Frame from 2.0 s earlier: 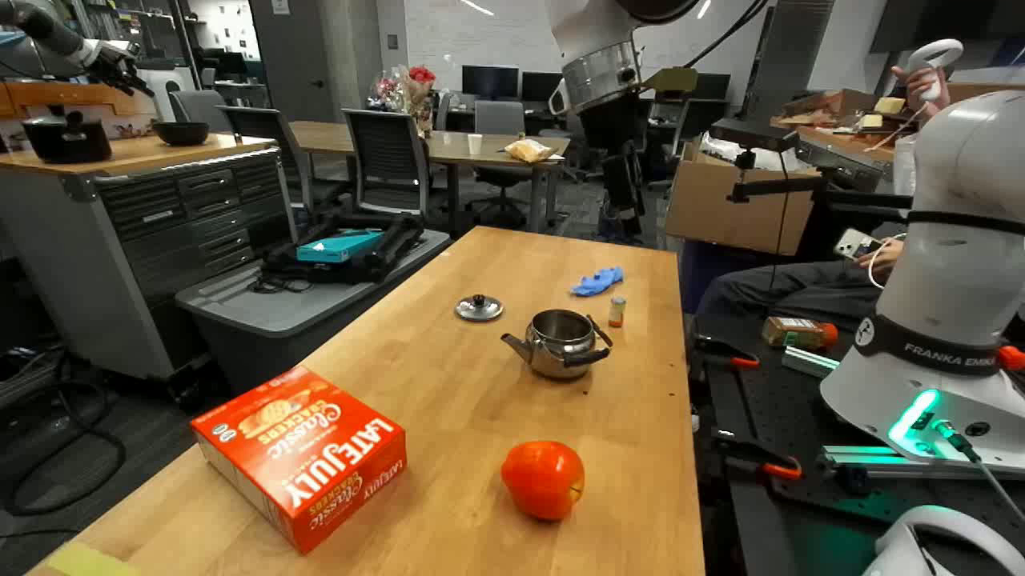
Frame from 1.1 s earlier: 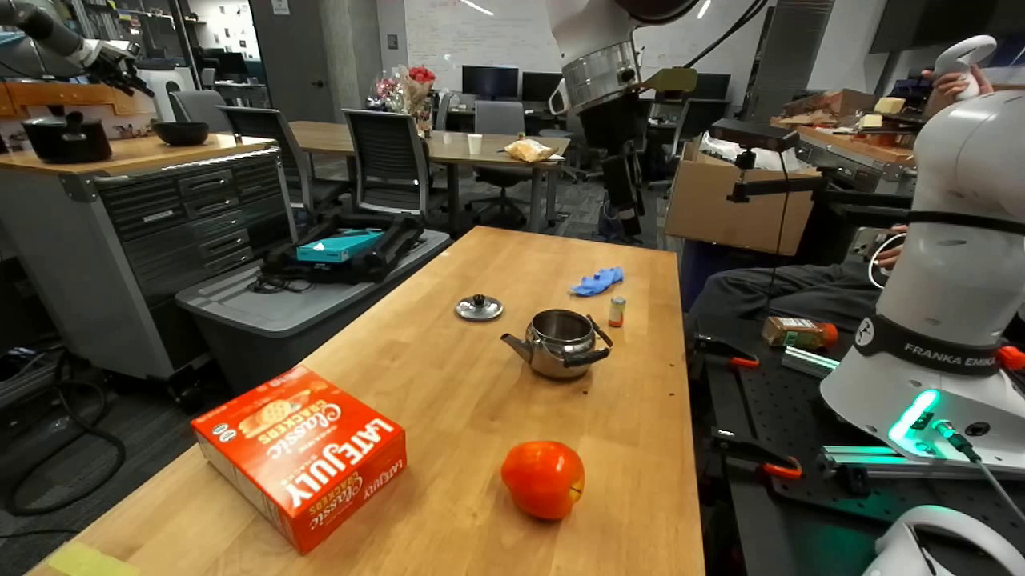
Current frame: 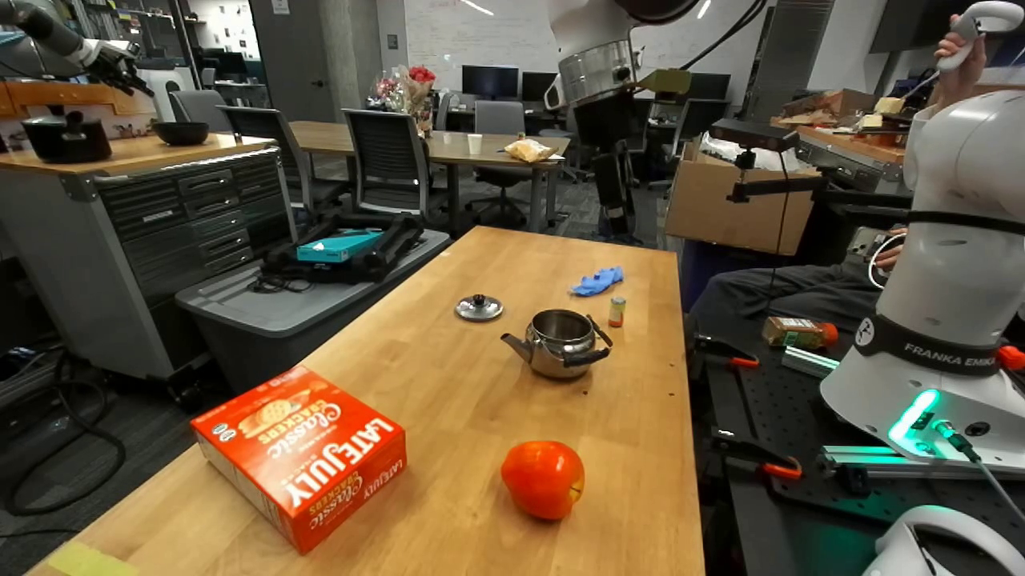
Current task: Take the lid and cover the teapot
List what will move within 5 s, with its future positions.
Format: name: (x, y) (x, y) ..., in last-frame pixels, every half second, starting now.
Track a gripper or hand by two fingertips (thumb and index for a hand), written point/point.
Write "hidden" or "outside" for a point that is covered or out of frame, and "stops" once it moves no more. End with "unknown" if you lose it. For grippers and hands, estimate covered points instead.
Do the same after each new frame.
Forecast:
human hand on the right: (955, 19)/(959, 38) (920, 33)/(907, 46) (884, 54)/(868, 64) (872, 82)/(852, 87) (854, 106)/(836, 109) (842, 126)/(822, 128) (839, 146)/(820, 149) (848, 159)/(828, 162) (854, 166)/(834, 169) (853, 175)/(834, 176) (851, 182)/(832, 184)
gripper: (627, 215)/(621, 233) (592, 201)/(579, 213) (552, 184)/(529, 188) (517, 189)/(485, 193) (502, 205)/(464, 210) (489, 217)/(449, 223) (483, 231)/(443, 238) (487, 253)/(448, 261) (491, 267)/(453, 278) (493, 275)/(457, 286) (494, 282)/(458, 292)

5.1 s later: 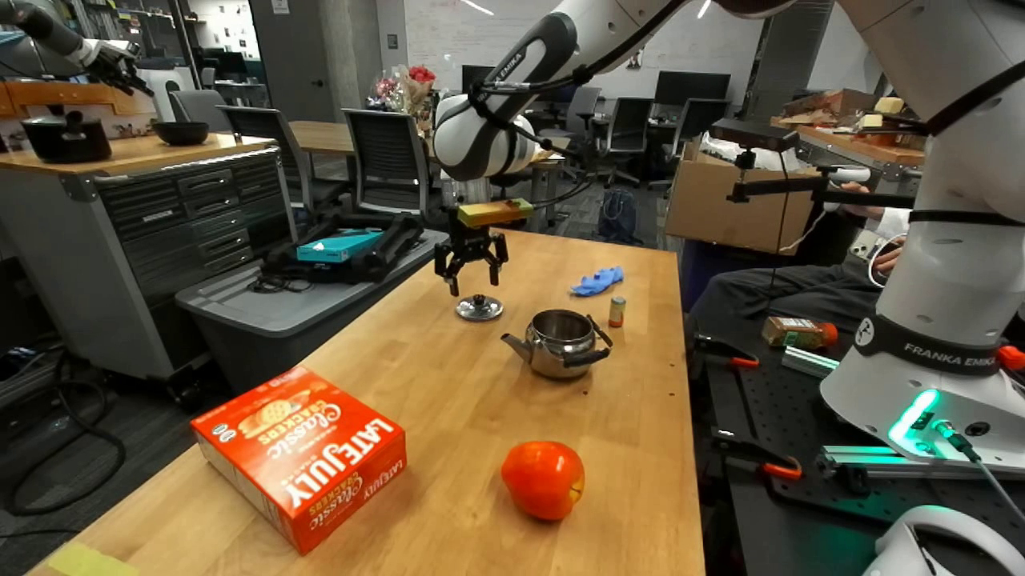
round steel lid with black knob: (479, 307) (478, 307) (474, 308) (470, 303) (470, 284) (475, 259) (505, 265) (530, 284) (551, 300) (563, 304) (564, 301)
human hand on the right: (850, 184)/(831, 186) (857, 177)/(837, 180) (862, 172)/(841, 176) (870, 143)/(847, 147) (888, 109)/(863, 113) (913, 86)/(887, 90) (941, 89)/(913, 88) (964, 89)/(939, 86) (987, 78)/(967, 74) (988, 73)/(969, 72) (966, 86)/(940, 86)
gripper: (494, 285)/(458, 295) (488, 293)/(461, 302) (479, 297)/(468, 301) (477, 296)/(467, 300) (469, 266)/(458, 269) (480, 245)/(469, 248) (507, 248)/(499, 252) (531, 269)/(525, 276) (549, 287)/(546, 295) (568, 291)/(567, 298) (564, 285)/(565, 292)

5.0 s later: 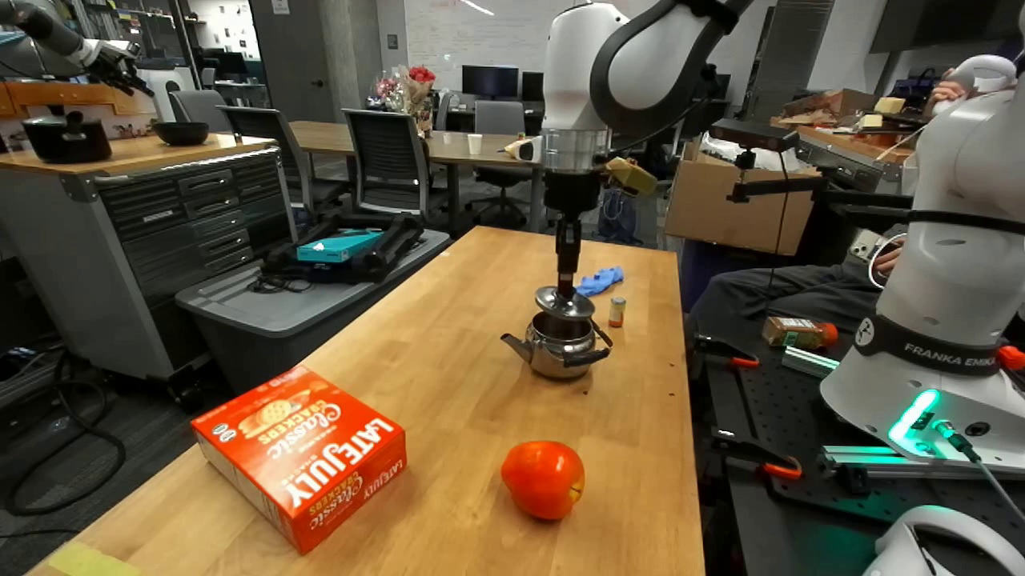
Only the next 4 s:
round steel lid with black knob: (564, 301) (560, 305) (554, 312) (558, 315) stops
human hand on the right: (966, 86)/(940, 86) (944, 98)/(919, 105) (937, 104)/(913, 112) (944, 106)/(919, 114) (951, 109)/(925, 115) (956, 109)/(931, 114) (957, 101)/(932, 100) (960, 89)/(936, 82) (971, 64)/(945, 51)
gripper: (564, 285)/(565, 292) (559, 288)/(560, 295) (552, 296)/(552, 303) (553, 305)/(554, 312) (558, 306)/(559, 313) (561, 305)/(561, 312) (561, 305)/(562, 312) (561, 295)/(562, 312) (557, 273)/(553, 293)

